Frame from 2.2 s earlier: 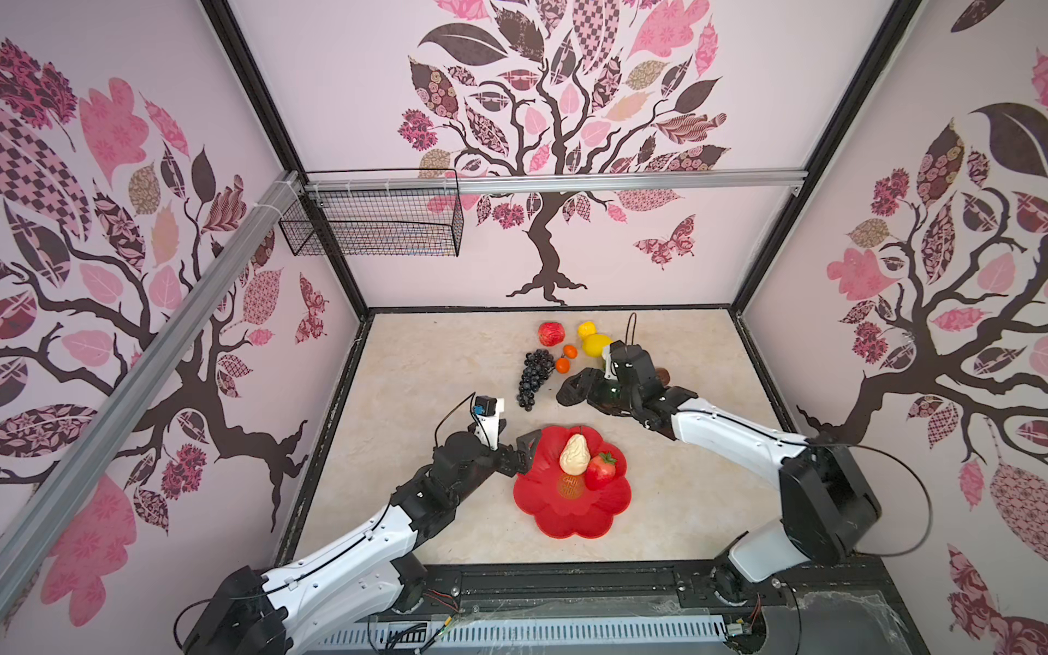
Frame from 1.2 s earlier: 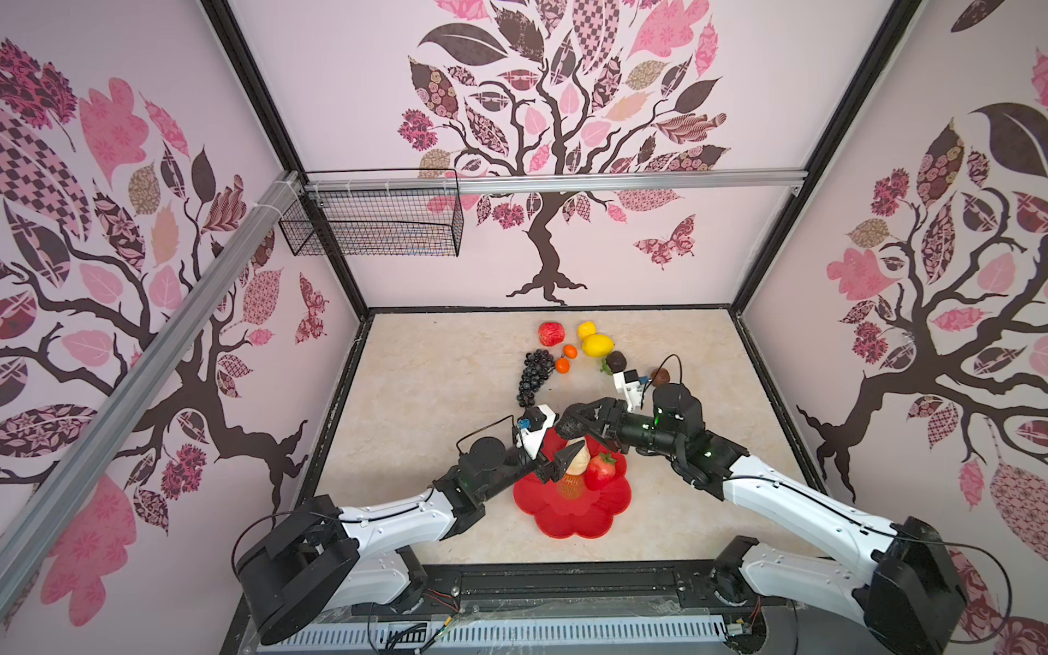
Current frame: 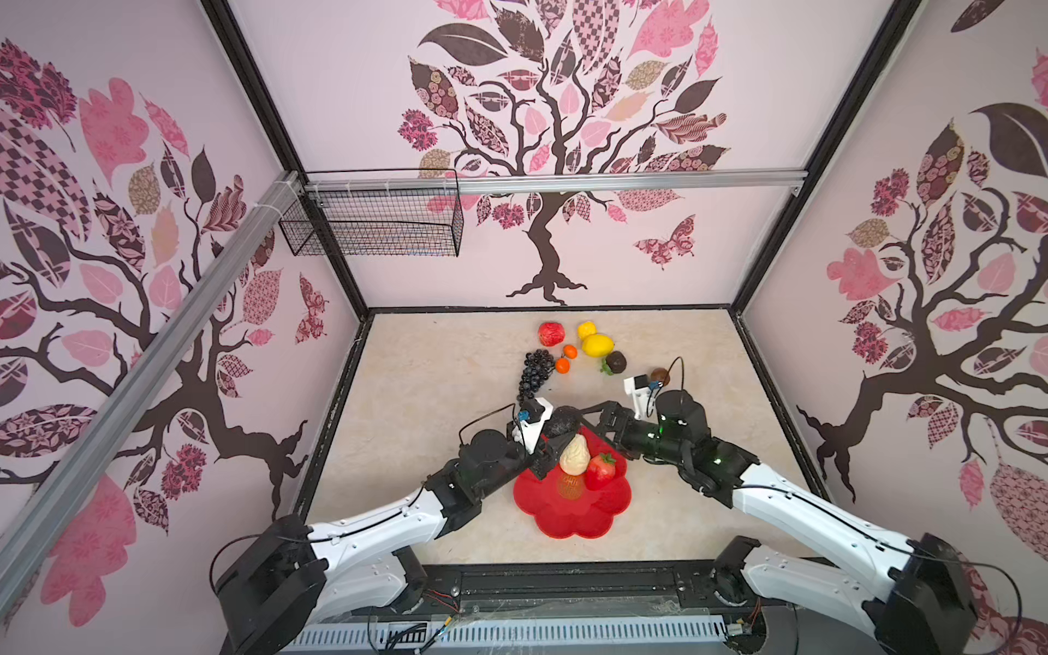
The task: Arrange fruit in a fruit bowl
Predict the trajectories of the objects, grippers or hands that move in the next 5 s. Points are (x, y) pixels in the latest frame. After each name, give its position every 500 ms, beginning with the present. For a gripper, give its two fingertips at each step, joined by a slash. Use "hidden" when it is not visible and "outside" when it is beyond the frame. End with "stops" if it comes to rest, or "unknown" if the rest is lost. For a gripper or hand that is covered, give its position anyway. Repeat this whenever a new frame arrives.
dark avocado: (562, 422) (539, 444) (540, 458) (545, 461) stops
robot's left gripper: (557, 418)/(572, 432) (533, 435)/(551, 446) (533, 464)/(549, 477) (535, 459)/(552, 471) (535, 460)/(553, 470) (535, 456)/(557, 467) (533, 453)/(556, 464) (535, 454)/(560, 464) (537, 460)/(559, 468) (539, 461)/(558, 467) (538, 449)/(557, 454)
robot's right gripper: (578, 413)/(598, 430) (636, 408)/(672, 416) (642, 435)/(680, 441) stops

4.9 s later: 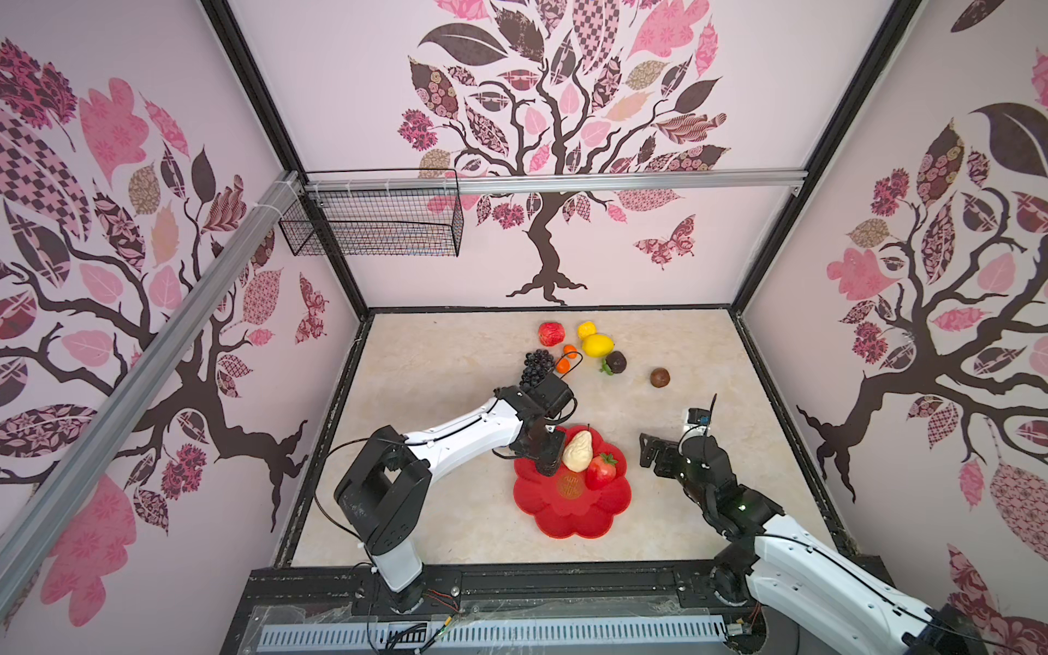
robot's left gripper: (537, 452)/(556, 458) (541, 444)/(560, 449) (538, 446)/(561, 452) (536, 447)/(560, 454) (518, 424)/(545, 430) (464, 436)/(497, 438) stops
robot's right gripper: (641, 436)/(679, 442) (641, 436)/(679, 443) (641, 436)/(679, 443) (641, 436)/(679, 443) (634, 421)/(673, 428) (603, 364)/(642, 365) (585, 334)/(621, 336) (594, 346)/(627, 345) (596, 363)/(626, 360) stops

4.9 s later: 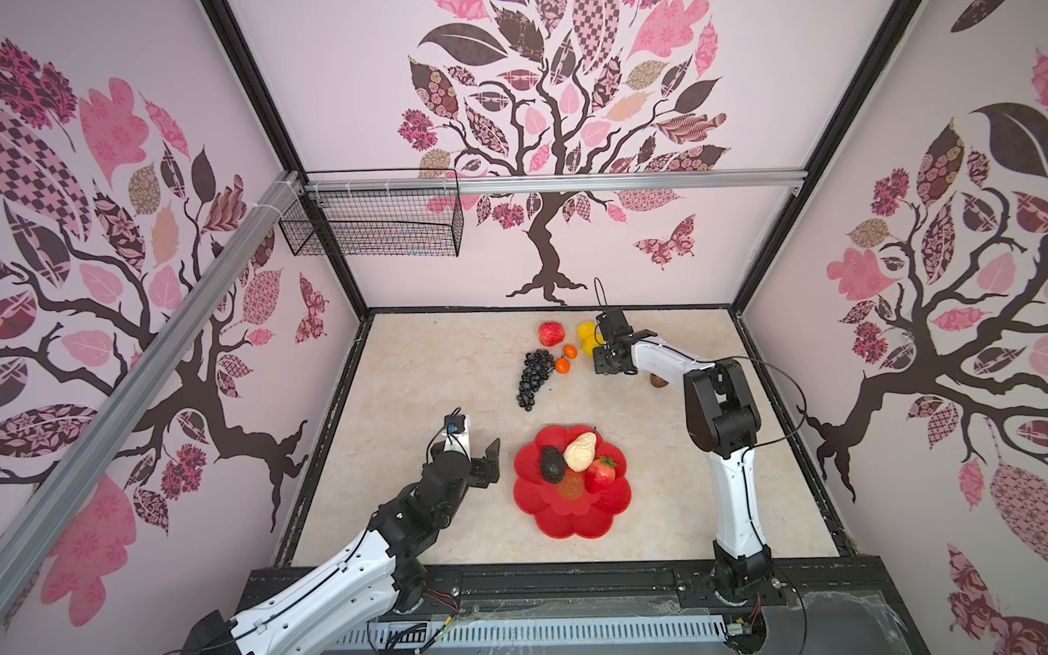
dark mangosteen with green cap: (612, 362) (612, 370) (609, 399) (606, 427) (603, 436) (601, 442) (600, 444) (599, 445) (599, 445) (578, 459) (561, 479)
robot's left gripper: (462, 438)/(499, 441) (473, 440)/(508, 446) (524, 430)/(553, 441) (571, 431)/(590, 442) (580, 436)/(593, 444) (583, 435)/(593, 442) (586, 439)/(594, 445) (588, 441)/(592, 444) (589, 442)/(591, 444) (573, 452)/(575, 453) (550, 478)/(553, 480)
robot's right gripper: (601, 362)/(623, 359) (603, 374)/(626, 375) (601, 390)/(618, 399) (594, 419)/(606, 430) (595, 427)/(606, 438) (590, 436)/(602, 446) (590, 437)/(601, 447) (589, 438)/(600, 448) (589, 437)/(604, 449) (619, 416)/(648, 425) (638, 423)/(676, 429)

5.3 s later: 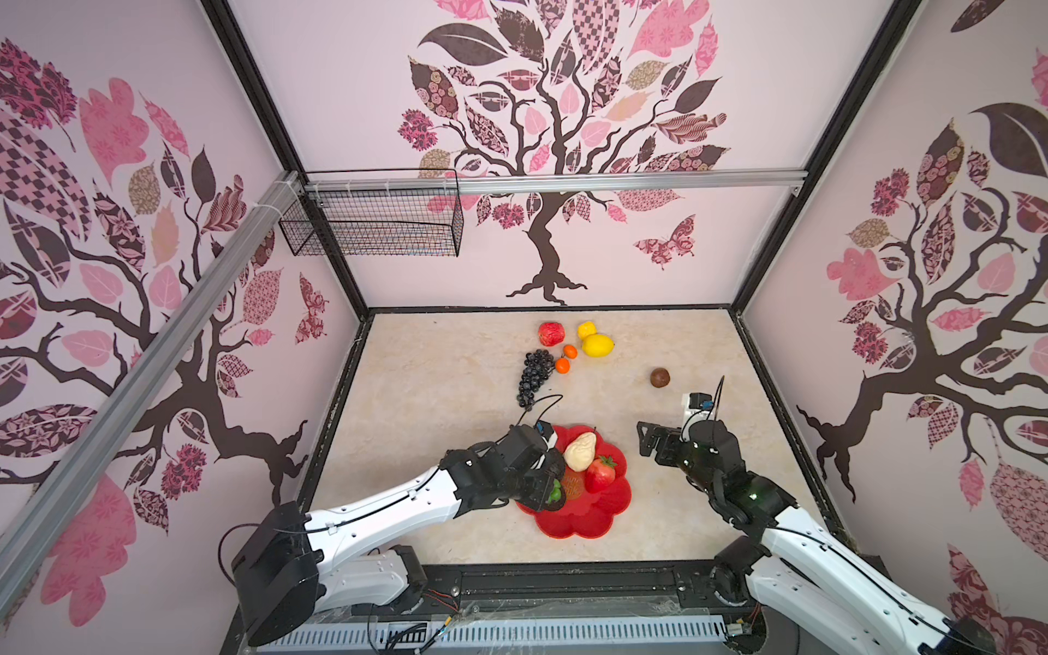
robot's left gripper: (548, 486)/(550, 487) (548, 489)/(551, 490) (550, 486)/(556, 488) (544, 485)/(556, 490) (537, 465)/(554, 471) (480, 442)/(506, 444) (463, 438)/(496, 440) stops
robot's right gripper: (638, 424)/(676, 430) (636, 426)/(673, 432) (636, 426)/(673, 432) (636, 426)/(673, 432) (634, 426)/(672, 432) (617, 388)/(652, 399) (597, 349)/(625, 367) (588, 327)/(614, 347) (588, 334)/(611, 353) (590, 337)/(609, 352) (596, 350)/(616, 362)

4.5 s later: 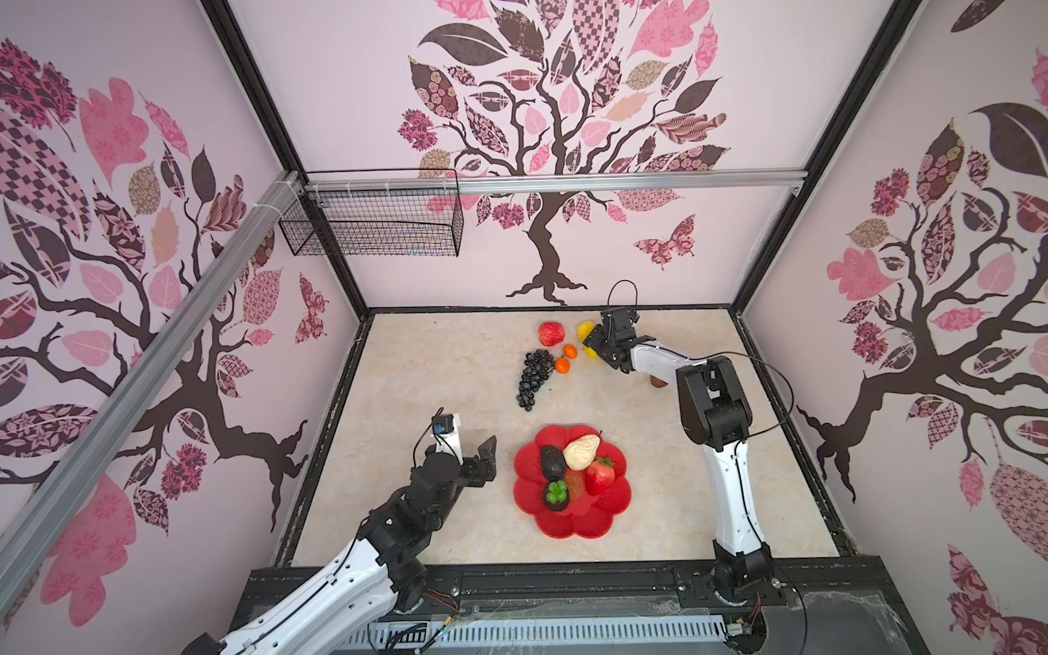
large yellow lemon: (599, 347) (603, 358) (603, 372) (596, 402) (580, 435) (574, 440) (571, 444) (569, 445) (568, 444) (576, 454) (580, 463)
robot's left gripper: (459, 438)/(495, 439) (460, 440)/(496, 440) (471, 442)/(505, 444) (502, 418)/(535, 419) (544, 427)/(571, 429) (550, 438)/(576, 441) (553, 441)/(576, 444) (555, 442)/(573, 445) (555, 440)/(572, 443) (556, 440)/(574, 444) (570, 456)/(588, 463)
robot's right gripper: (590, 337)/(609, 352) (596, 350)/(616, 362) (589, 366)/(612, 371) (579, 411)/(602, 402) (563, 447)/(585, 426) (557, 452)/(578, 429) (552, 457)/(573, 434) (551, 459)/(572, 435) (551, 457)/(577, 431) (576, 446)/(612, 418) (621, 432)/(664, 419)

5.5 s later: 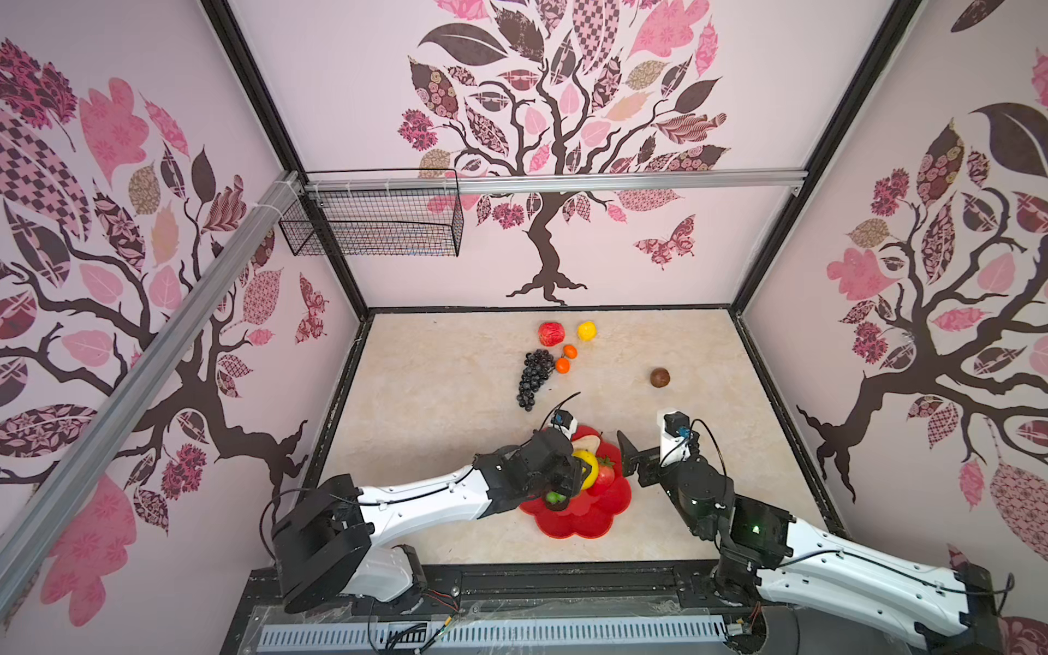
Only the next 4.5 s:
robot's left gripper: (569, 463)/(588, 469) (568, 465)/(587, 470) (563, 466)/(588, 473) (560, 460)/(585, 467) (492, 418)/(521, 419) (463, 440)/(497, 442) stops
robot's right gripper: (618, 433)/(662, 421) (616, 433)/(660, 421) (614, 434)/(658, 422) (612, 436)/(656, 422) (629, 403)/(673, 401) (603, 352)/(641, 355) (565, 316)/(597, 320) (544, 325)/(573, 326) (538, 331)/(565, 329) (542, 331)/(563, 329)

